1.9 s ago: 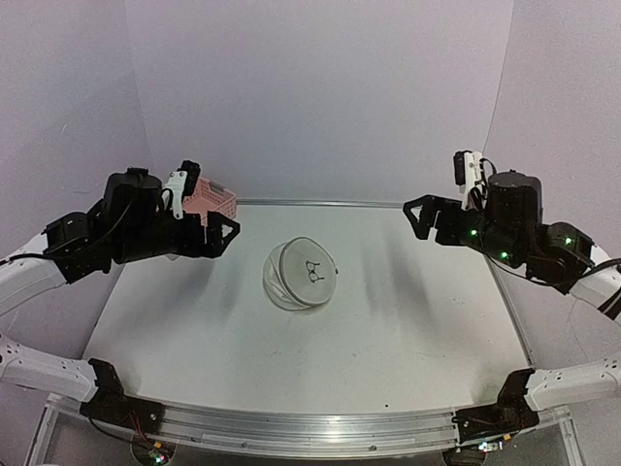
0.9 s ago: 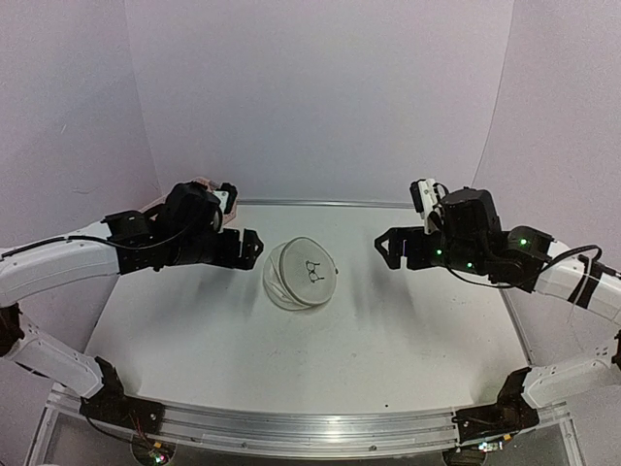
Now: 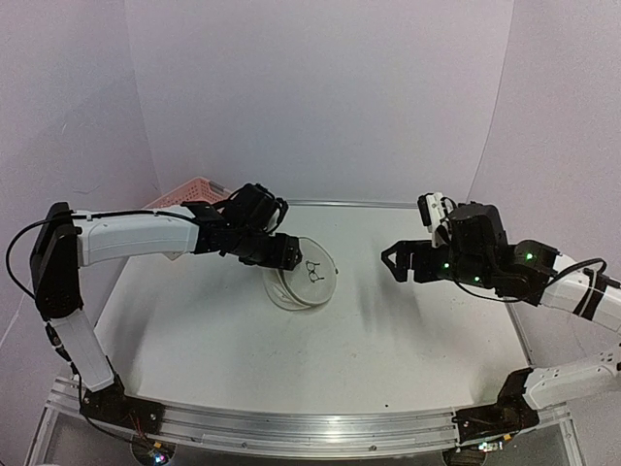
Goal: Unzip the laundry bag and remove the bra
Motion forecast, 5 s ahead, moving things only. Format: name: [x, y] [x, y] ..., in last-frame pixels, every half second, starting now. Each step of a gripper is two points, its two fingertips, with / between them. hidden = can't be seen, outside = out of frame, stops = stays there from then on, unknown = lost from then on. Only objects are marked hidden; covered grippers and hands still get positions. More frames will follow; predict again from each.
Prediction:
white mesh laundry bag: [300, 274] [300, 274] [300, 277] [301, 285] [313, 315] [318, 327] [323, 333] [325, 313] [321, 280] [313, 255] [299, 263]
robot's left gripper: [272, 256]/[300, 259] [275, 266]/[293, 267] [287, 269]/[288, 269] [290, 265]/[291, 266] [299, 295]/[300, 295] [302, 307]/[302, 308] [301, 308]/[301, 308] [273, 257]/[295, 275] [259, 275]/[276, 269] [267, 274]/[276, 259] [272, 269]/[275, 255]
robot's right gripper: [383, 256]/[420, 253] [384, 257]/[420, 254] [383, 260]/[419, 256] [369, 273]/[398, 261] [341, 280]/[362, 262] [319, 311]/[335, 293] [322, 315]/[323, 314] [340, 291]/[340, 290] [349, 237]/[350, 237] [327, 230]/[327, 231] [309, 238]/[310, 239]

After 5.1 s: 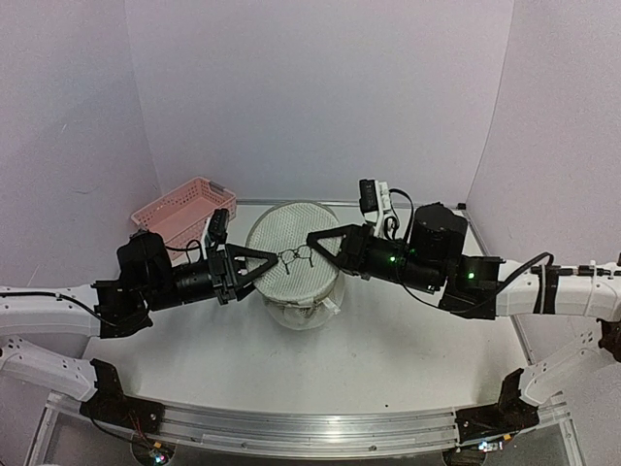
white mesh laundry bag: [296, 265] [292, 278] [272, 272] [266, 273] [264, 276] [265, 277] [267, 278] [272, 278] [280, 279] [290, 284] [300, 289]
robot's left gripper: [274, 267]/[276, 258] [273, 262]/[273, 261] [257, 251]/[257, 250] [255, 253]/[256, 252] [255, 254]/[255, 253] [255, 255]/[255, 254] [255, 256]/[256, 255] [260, 261]/[260, 260] [271, 262]/[271, 262] [278, 271]/[278, 270] [288, 278]/[288, 278]
robot's right gripper: [309, 238]/[309, 239] [318, 258]/[326, 262] [327, 283]/[342, 286] [294, 288]/[312, 291] [291, 295]/[306, 295] [291, 295]/[301, 295] [295, 298]/[297, 297] [305, 298]/[307, 298] [321, 302]/[322, 302] [341, 307]/[343, 306] [351, 306]/[352, 304]

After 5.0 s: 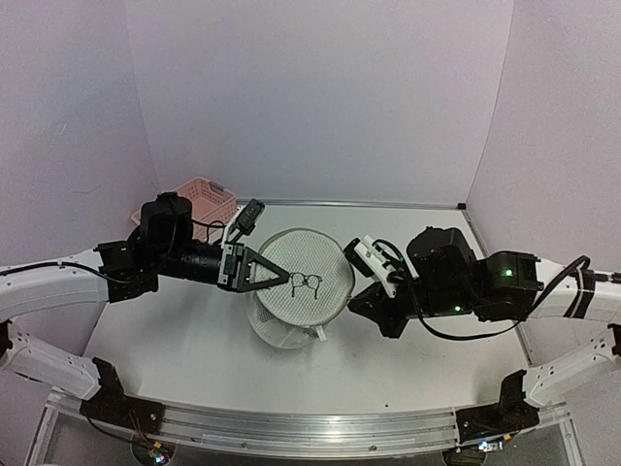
white mesh laundry bag: [300, 287] [302, 305] [301, 315] [301, 320] [290, 317] [285, 316] [285, 317] [287, 319] stops
robot's left gripper: [288, 277]/[288, 277] [290, 297]/[290, 297] [295, 305]/[295, 306] [288, 295]/[296, 295] [249, 271]/[275, 269] [223, 276]/[248, 266] [239, 315]/[257, 300] [255, 321]/[270, 304] [258, 324]/[270, 310] [266, 318]/[267, 317] [270, 312]/[271, 311]
robot's right gripper: [351, 305]/[353, 303] [354, 318]/[354, 316] [357, 325]/[357, 323] [346, 343]/[347, 342] [317, 351]/[318, 350] [273, 336]/[275, 336] [261, 333]/[262, 333] [264, 339]/[265, 339] [268, 337]/[269, 337] [268, 341]/[269, 341] [295, 344]/[297, 344]

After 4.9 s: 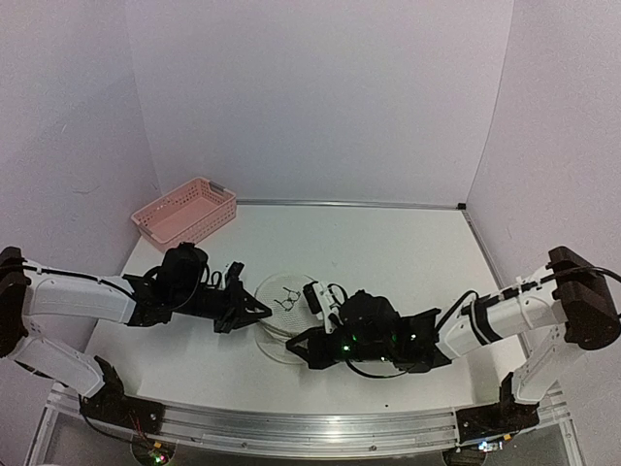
white mesh laundry bag: [290, 317] [295, 314] [303, 309] [312, 307] [305, 306] [302, 308] [302, 308] [304, 309] [305, 310] stops
robot's left gripper: [269, 313]/[270, 312] [276, 305]/[277, 304] [291, 294]/[292, 293] [298, 272]/[306, 269] [244, 240]/[269, 234] [245, 294]/[267, 285] [262, 307]/[282, 297] [276, 318]/[284, 315] [281, 316]/[281, 315] [285, 307]/[286, 307] [287, 282]/[294, 280]
robot's right gripper: [289, 344]/[290, 344] [327, 338]/[329, 338] [334, 351]/[335, 350] [302, 346]/[303, 345] [279, 336]/[281, 336] [276, 340]/[278, 339] [276, 340]/[277, 340] [279, 343]/[280, 342] [309, 349]/[311, 349] [342, 336]/[343, 335] [304, 358]/[305, 357]

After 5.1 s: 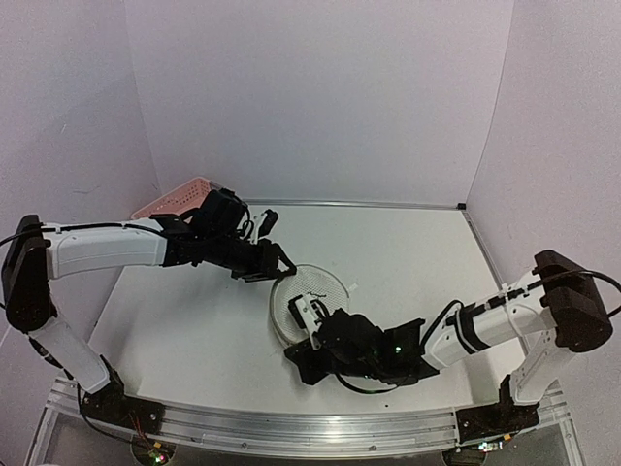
white mesh laundry bag: [310, 310] [285, 308] [285, 308] [287, 308] [289, 308] [291, 311] [296, 307] stops
robot's left gripper: [281, 274]/[295, 271] [231, 248]/[255, 241] [238, 298]/[260, 289] [248, 316]/[266, 307] [260, 311]/[261, 310] [262, 310]/[263, 310] [268, 298]/[269, 298] [279, 277]/[284, 275] [246, 251]/[268, 248] [236, 284]/[256, 279] [257, 305]/[277, 300]
robot's right gripper: [287, 352]/[289, 352] [256, 338]/[258, 337] [258, 338]/[259, 337] [259, 339]/[260, 338] [261, 341]/[263, 341] [295, 349]/[297, 348] [326, 338]/[327, 338] [299, 345]/[301, 345] [265, 338]/[267, 337] stops

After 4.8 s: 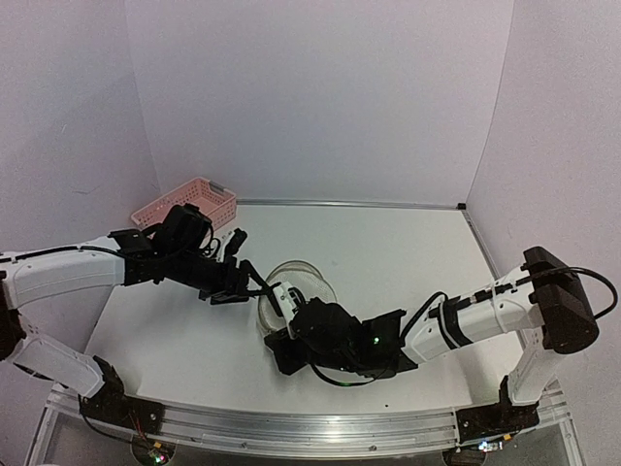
white mesh laundry bag: [297, 307] [298, 309] [297, 310] [294, 311] [292, 312] [291, 311] [292, 310] [299, 312] [300, 317] [297, 321] [293, 323]
robot's left gripper: [249, 297]/[269, 291] [260, 306]/[276, 301] [272, 304]/[273, 304] [270, 292]/[271, 292] [270, 292]/[271, 292] [269, 290]/[270, 290] [273, 288]/[274, 288] [279, 291]/[280, 292] [278, 294]/[280, 294] [262, 290]/[276, 290] [246, 258]/[264, 256]
robot's right gripper: [267, 341]/[269, 340] [272, 347]/[274, 346] [273, 351]/[274, 350] [293, 354]/[294, 353] [297, 352]/[303, 349] [307, 337]/[328, 326] [337, 288]/[358, 278] [334, 286]/[349, 278] [325, 292]/[326, 292] [319, 296]/[319, 295] [315, 307]/[315, 305]

